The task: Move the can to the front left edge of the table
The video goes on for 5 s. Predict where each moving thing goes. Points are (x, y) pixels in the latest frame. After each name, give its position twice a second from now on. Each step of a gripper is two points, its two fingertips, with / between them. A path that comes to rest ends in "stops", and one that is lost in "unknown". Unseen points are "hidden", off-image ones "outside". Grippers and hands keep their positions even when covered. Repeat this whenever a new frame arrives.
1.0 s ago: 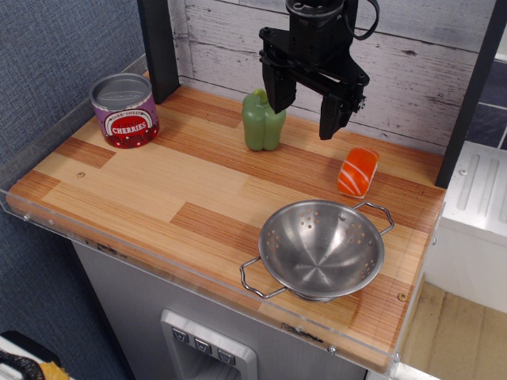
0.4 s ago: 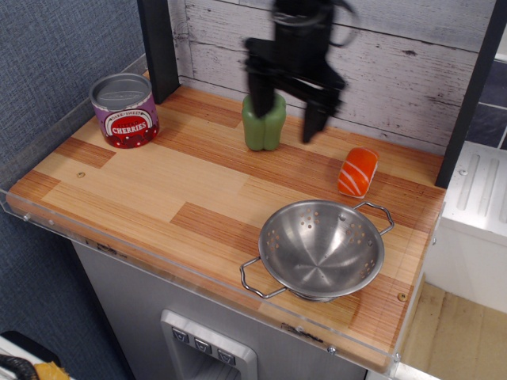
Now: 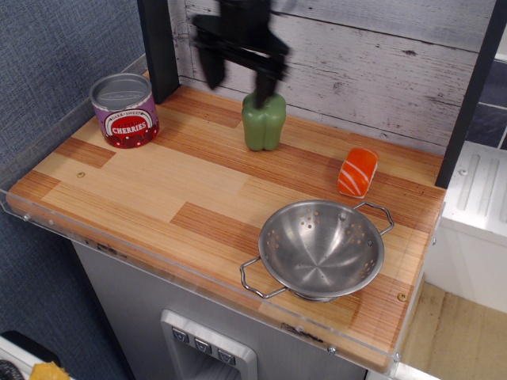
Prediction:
purple and red cherries can: (125, 111) (125, 111) (125, 111) (113, 123) (105, 141) (110, 158) (114, 175) (118, 189) stops
black robot gripper: (214, 88)/(260, 108) (169, 75)/(212, 93) (148, 78)/(189, 95) (127, 95)/(169, 110) (109, 114)/(157, 124) (103, 131)/(155, 135) (104, 145)/(159, 149) (106, 157)/(163, 160) (108, 159)/(165, 161) (113, 127)/(167, 130) (116, 110)/(168, 109)

